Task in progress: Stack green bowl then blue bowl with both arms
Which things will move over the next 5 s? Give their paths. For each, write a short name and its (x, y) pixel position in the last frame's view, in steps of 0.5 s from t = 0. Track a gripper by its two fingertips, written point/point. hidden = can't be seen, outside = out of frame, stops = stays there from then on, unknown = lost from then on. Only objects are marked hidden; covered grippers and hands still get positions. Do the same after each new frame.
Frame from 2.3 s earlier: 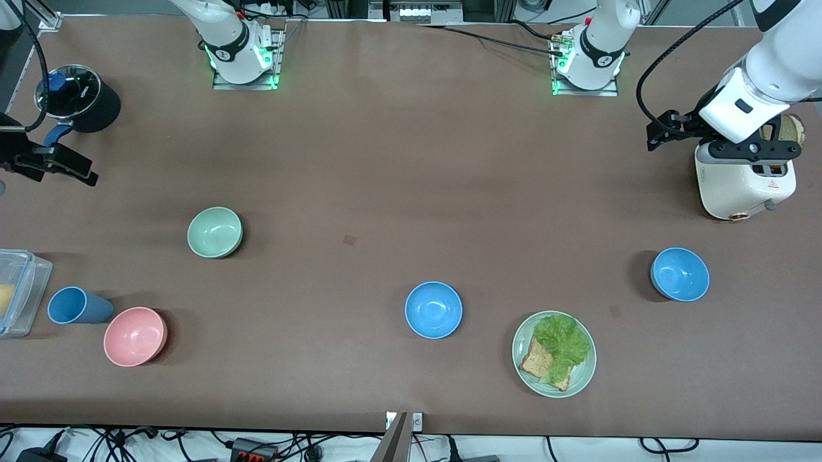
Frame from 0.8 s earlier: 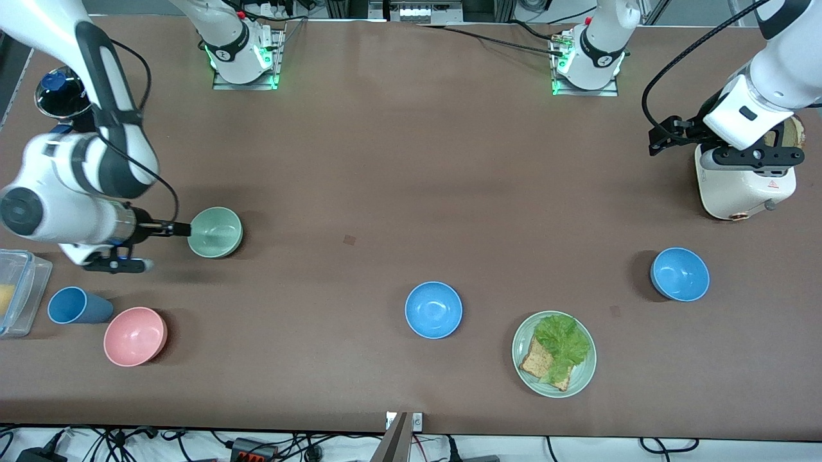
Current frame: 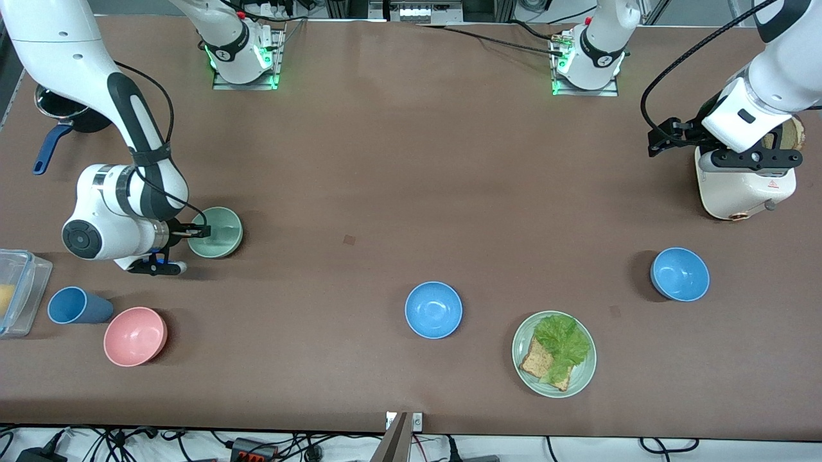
green bowl: (214, 232) (222, 231) (256, 235) (342, 227) (414, 212) (423, 205) stops
robot's left gripper: (651, 153)/(698, 153) (651, 153)/(698, 153) (651, 154)/(698, 154) (654, 156)/(701, 155) (656, 156)/(703, 155) (656, 160)/(703, 160) (675, 223)/(717, 223) (679, 262)/(720, 268) (700, 272)/(739, 281) (695, 275)/(726, 284) (696, 279)/(709, 282)
robot's right gripper: (184, 228)/(207, 229) (193, 230)/(197, 230) (219, 237)/(221, 237) (323, 228)/(325, 228) (388, 209)/(389, 209) (397, 201)/(400, 201) (375, 209)/(403, 212) (249, 228)/(292, 234) (126, 238)/(171, 247) (33, 231)/(85, 236) (27, 206)/(80, 211)

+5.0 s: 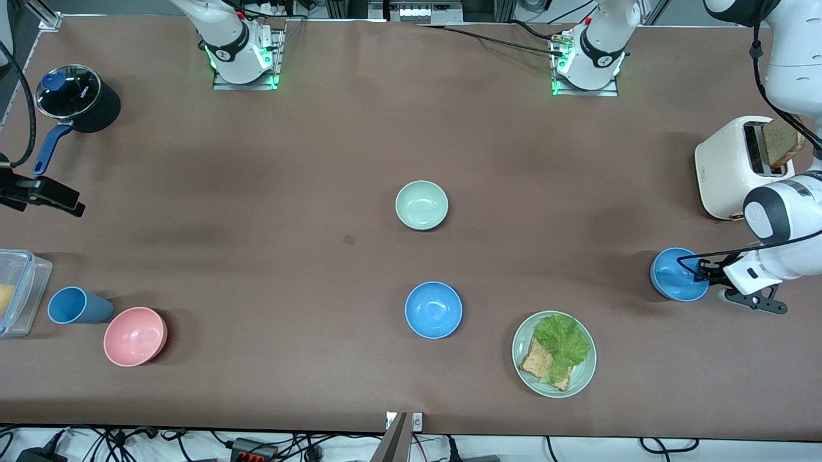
blue bowl: (679, 275) (671, 271) (649, 260) (590, 241) (512, 221) (443, 203) (427, 195) (428, 201) stops
robot's left gripper: (696, 279)/(709, 282) (698, 281)/(699, 282) (671, 273)/(673, 274) (624, 247)/(626, 248) (519, 221)/(520, 221) (466, 198)/(467, 197) (449, 188)/(450, 188) (450, 195)/(451, 195) (446, 192)/(448, 192) (449, 201)/(461, 197) (478, 211)/(493, 207)
robot's right gripper: (27, 206)/(80, 211) (36, 192)/(88, 197) (50, 184)/(100, 188) (54, 179)/(103, 183) stops

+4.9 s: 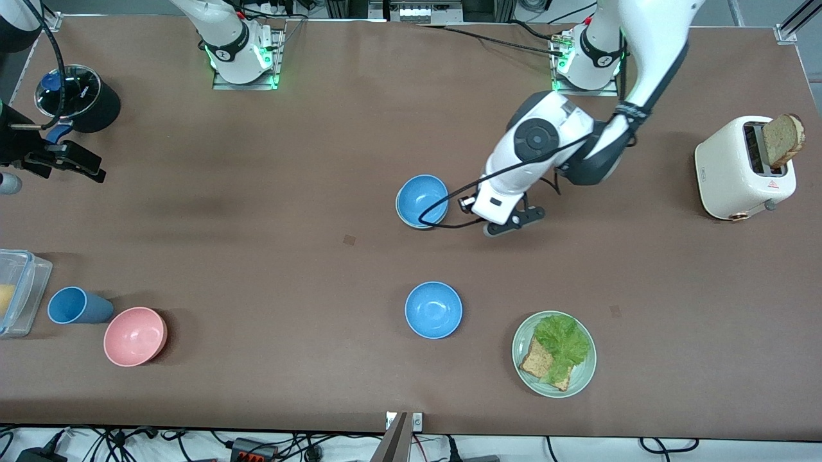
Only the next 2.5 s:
robot's left gripper: (472, 210)/(486, 205) (546, 228)/(580, 228) (639, 211)/(686, 208) (657, 190)/(706, 189) (654, 187)/(703, 186) (651, 175)/(700, 175)

